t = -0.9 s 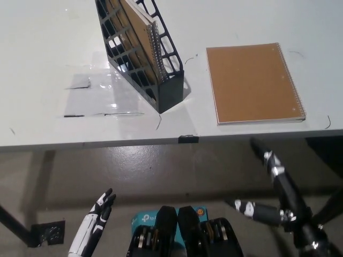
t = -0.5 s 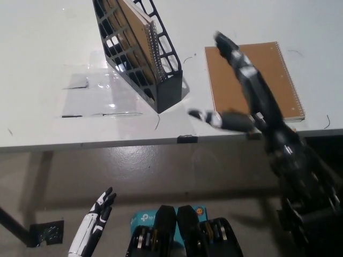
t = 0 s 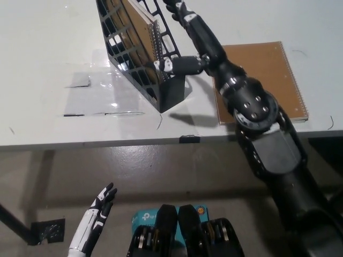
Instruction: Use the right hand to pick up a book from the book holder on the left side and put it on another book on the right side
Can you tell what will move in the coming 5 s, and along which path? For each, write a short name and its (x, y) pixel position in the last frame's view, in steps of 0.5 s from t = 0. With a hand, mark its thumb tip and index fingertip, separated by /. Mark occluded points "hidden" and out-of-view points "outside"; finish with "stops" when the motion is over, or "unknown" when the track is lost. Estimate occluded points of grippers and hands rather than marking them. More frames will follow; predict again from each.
brown spiral notebook: (135, 36) (135, 36) (135, 36) (135, 36) (135, 36) (133, 36) (135, 33) (140, 27) (144, 12) (158, 3) (180, 1)
left hand: (111, 203)/(112, 183) (114, 202)/(115, 182) (114, 202)/(115, 182) (113, 201)/(115, 182) (114, 201)/(115, 182) (114, 200)/(116, 182) (115, 195)/(117, 176) (116, 192)/(118, 173) (117, 192)/(119, 172) (118, 193)/(120, 173) (118, 202)/(120, 183)
right hand: (145, 65)/(164, 0) (133, 49)/(156, 0) (131, 56)/(149, 0) (128, 60)/(142, 0) (129, 56)/(141, 0) (137, 46)/(152, 12) (144, 36)/(159, 11) (154, 19)/(171, 5) (163, 3)/(178, 1) outside outside

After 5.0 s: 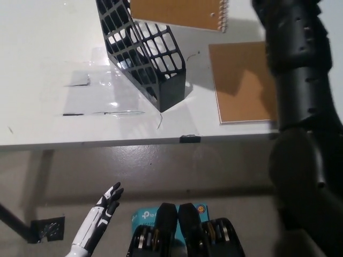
brown spiral notebook: (180, 1) (273, 1) (255, 39) (248, 64) (262, 61) (263, 66) stops
left hand: (118, 202)/(120, 183) (116, 206)/(118, 186) (115, 206)/(117, 186) (113, 205)/(115, 186) (112, 205)/(114, 185) (112, 203)/(114, 184) (114, 195)/(115, 176) (116, 183)/(117, 164) (119, 165)/(120, 147) (118, 136)/(120, 117) (115, 142)/(117, 123)
right hand: outside outside outside (278, 29)/(275, 40) (306, 28)/(315, 23) (302, 17)/(314, 4) outside (271, 88)/(294, 39) (257, 128)/(279, 73) (242, 143)/(264, 86) (235, 166)/(255, 115)

